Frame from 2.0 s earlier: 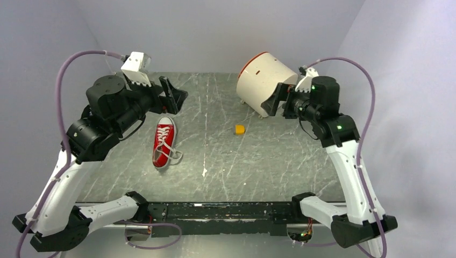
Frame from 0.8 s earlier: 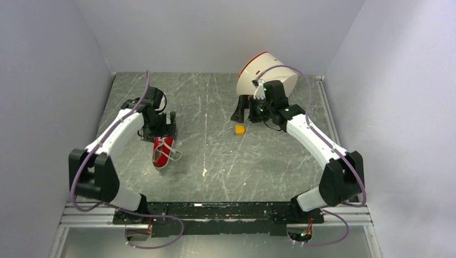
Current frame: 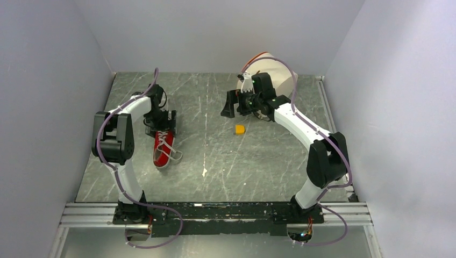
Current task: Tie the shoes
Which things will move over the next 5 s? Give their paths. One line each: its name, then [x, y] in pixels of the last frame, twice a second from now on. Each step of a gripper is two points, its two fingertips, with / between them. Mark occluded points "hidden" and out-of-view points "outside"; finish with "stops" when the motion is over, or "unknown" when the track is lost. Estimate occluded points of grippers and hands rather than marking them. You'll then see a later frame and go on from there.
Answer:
red sneaker with white laces: [164, 143] [175, 145] [175, 133] [152, 130] [135, 128] [132, 118] [127, 118] [124, 122] [141, 127] [185, 132] [210, 124]
robot's left gripper: [160, 139]/[177, 137] [169, 138]/[186, 137] [168, 123]/[177, 123] [162, 126]/[180, 125] [145, 125]/[163, 120] [134, 113]/[151, 110] [126, 114]/[144, 110] [112, 129]/[131, 121] [131, 135]/[140, 131] [178, 142]/[178, 142] [206, 131]/[206, 131]
robot's right gripper: [221, 114]/[236, 110] [218, 118]/[232, 114] [212, 123]/[225, 120] [206, 129]/[218, 128] [206, 127]/[218, 126] [213, 122]/[225, 122] [215, 123]/[227, 123] [215, 124]/[227, 123] [215, 124]/[227, 123] [213, 128]/[224, 127] [230, 114]/[241, 116]

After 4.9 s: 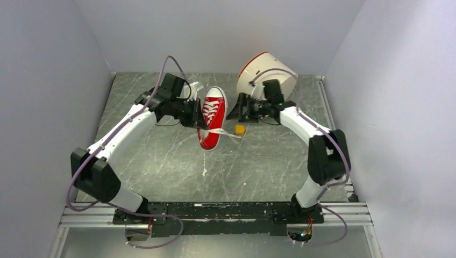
red sneaker with white laces: [212, 118] [201, 148] [198, 153] stops
robot's left gripper: [207, 128]/[207, 128] [190, 160]/[195, 159] [172, 148]/[188, 148] [169, 149]/[187, 150] [168, 145]/[186, 146] [178, 140]/[193, 142] [218, 156]/[224, 169] [238, 159]/[240, 175] [242, 158]/[244, 171] [238, 162]/[238, 162] [212, 125]/[212, 125]
robot's right gripper: [226, 118]/[237, 121] [216, 133]/[228, 132] [214, 156]/[225, 150] [222, 173]/[232, 164] [227, 169]/[227, 168] [219, 128]/[219, 128] [224, 124]/[224, 124] [225, 121]/[225, 121] [228, 122]/[228, 122] [229, 121]/[229, 121] [225, 119]/[225, 119]

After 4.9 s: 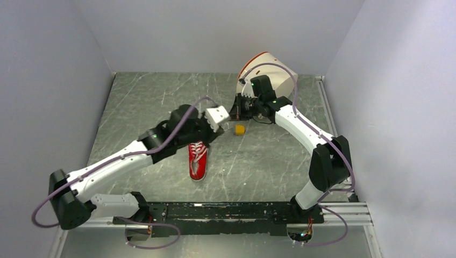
robot's left gripper: [224, 131]/[224, 131] [192, 116]/[192, 116] [165, 113]/[165, 113] [151, 130]/[170, 130] [174, 137]/[184, 149] [179, 143]/[186, 155] [186, 152]/[186, 152] [194, 145]/[194, 145] [196, 145]/[197, 146] [195, 144]/[197, 147] [196, 141]/[199, 144]
robot's right gripper: [226, 119]/[226, 119] [210, 119]/[210, 119] [212, 113]/[212, 113] [218, 111]/[218, 111] [223, 119]/[223, 119] [224, 124]/[224, 124] [222, 123]/[222, 123] [205, 110]/[205, 110] [200, 111]/[200, 111] stops

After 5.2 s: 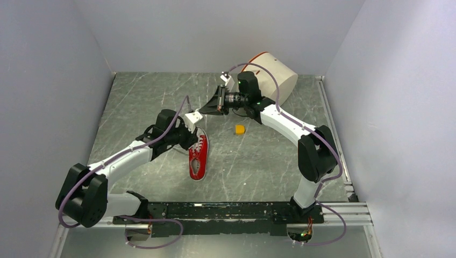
robot's left gripper: [198, 139]/[199, 139] [198, 138]/[198, 138] [197, 143]/[197, 143] [192, 146]/[192, 146] [190, 145]/[190, 145] [192, 146]/[192, 146] [193, 149]/[193, 149] [193, 154]/[193, 154] stops
robot's right gripper: [200, 111]/[200, 111] [208, 126]/[208, 126] [194, 147]/[194, 147] [189, 145]/[189, 145] [190, 144]/[190, 144] [188, 140]/[188, 140] [194, 142]/[196, 139] [202, 153]/[207, 146] [198, 129]/[208, 126] [196, 140]/[202, 143] [193, 138]/[198, 140]

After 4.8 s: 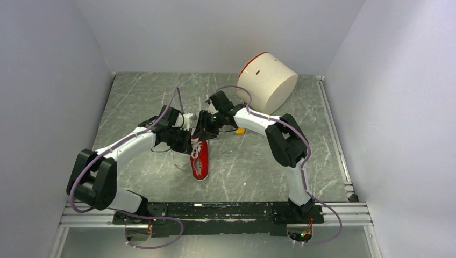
robot's left gripper: [193, 153]/[193, 153] [193, 153]/[193, 153] [193, 153]/[193, 153] [193, 153]/[194, 153] [170, 149]/[188, 146] [168, 165]/[180, 153] [172, 167]/[175, 162] [152, 149]/[152, 149] [130, 144]/[130, 144] [132, 159]/[132, 159] [141, 133]/[150, 132]
robot's right gripper: [193, 137]/[199, 140] [193, 143]/[197, 144] [195, 144]/[195, 144] [212, 136]/[212, 136] [214, 135]/[214, 135] [212, 134]/[212, 134] [213, 136]/[213, 136] [234, 131]/[234, 131] [269, 136]/[269, 136] [266, 144]/[266, 144] [254, 141]/[254, 141]

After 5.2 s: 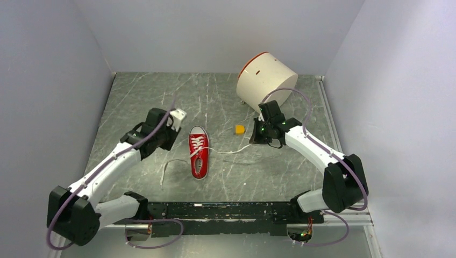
robot's left gripper: [167, 138]/[172, 141] [175, 152]/[177, 157] [184, 157]/[186, 162] [188, 158]/[188, 158] [187, 145]/[187, 145] [195, 144]/[195, 144] [197, 146]/[197, 146] [198, 147]/[198, 147] [199, 148]/[199, 148] [201, 150]/[201, 150] [203, 146]/[203, 146]
robot's right gripper: [251, 142]/[251, 142] [243, 142]/[243, 142] [239, 145]/[239, 145] [240, 144]/[240, 144] [239, 143]/[239, 143] [216, 131]/[216, 131] [181, 133]/[181, 133] [178, 158]/[178, 158] [173, 152]/[180, 154] [213, 130]/[223, 131] [219, 162]/[226, 150]

